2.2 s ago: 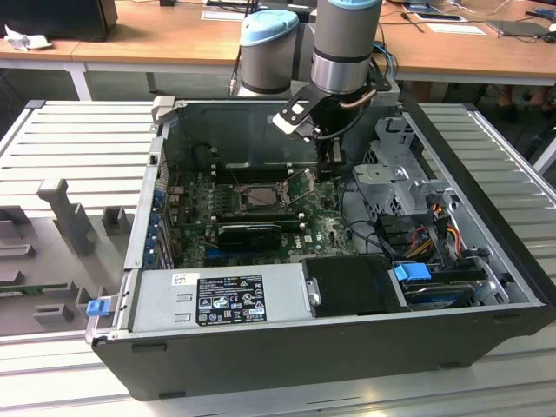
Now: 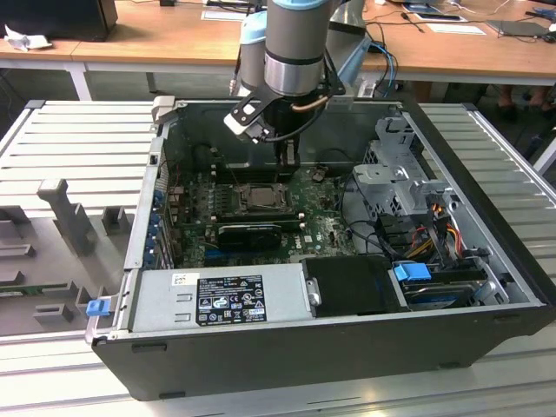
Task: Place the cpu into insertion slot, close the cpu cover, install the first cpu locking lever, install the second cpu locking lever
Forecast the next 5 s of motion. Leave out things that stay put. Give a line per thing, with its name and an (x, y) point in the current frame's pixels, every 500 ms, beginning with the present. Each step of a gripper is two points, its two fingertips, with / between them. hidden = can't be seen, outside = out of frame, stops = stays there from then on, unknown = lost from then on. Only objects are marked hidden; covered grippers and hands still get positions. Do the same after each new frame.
gripper: (282, 184)/(282, 184) (280, 188)/(280, 188) (270, 190)/(270, 190) (265, 191)/(265, 190) (263, 191)/(263, 190) (261, 189)/(261, 189) (261, 189)/(261, 188) (262, 187)/(262, 187) (262, 185)/(262, 185) stops

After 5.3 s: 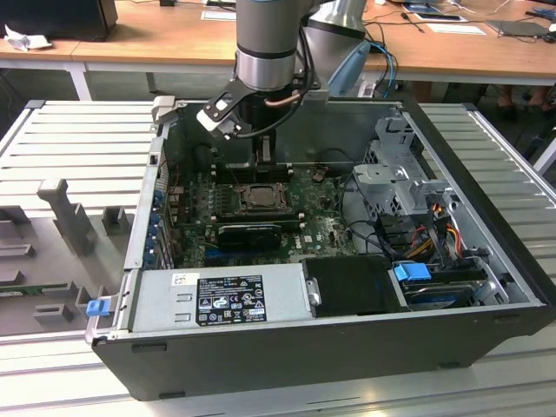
gripper: (262, 181)/(262, 181) (262, 177)/(262, 177) (262, 174)/(262, 173) stops

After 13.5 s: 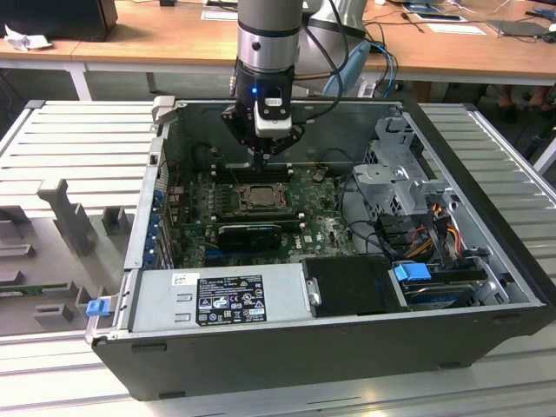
gripper: (260, 170)/(260, 170) (260, 170)/(260, 170) (260, 170)/(259, 170) (259, 170)/(259, 170) (257, 171)/(257, 171) (249, 171)/(248, 171) (246, 172)/(246, 172) (242, 173)/(241, 173) (232, 173)/(231, 173) (229, 174)/(228, 174) (223, 175)/(223, 175)

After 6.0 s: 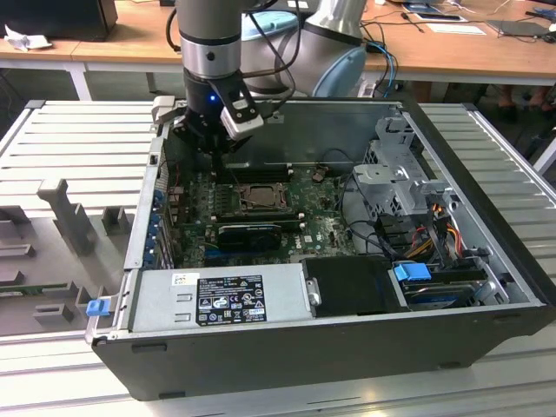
metal CPU locking lever: (230, 171) (230, 171) (232, 171) (238, 171) (243, 171) (257, 176) stops
gripper: (217, 172)/(217, 172) (217, 169)/(216, 169) (217, 165)/(217, 165) (231, 165)/(231, 165) (240, 165)/(240, 165) (243, 166)/(243, 166) (243, 165)/(243, 165) (245, 165)/(245, 165) (248, 169)/(248, 169) stops

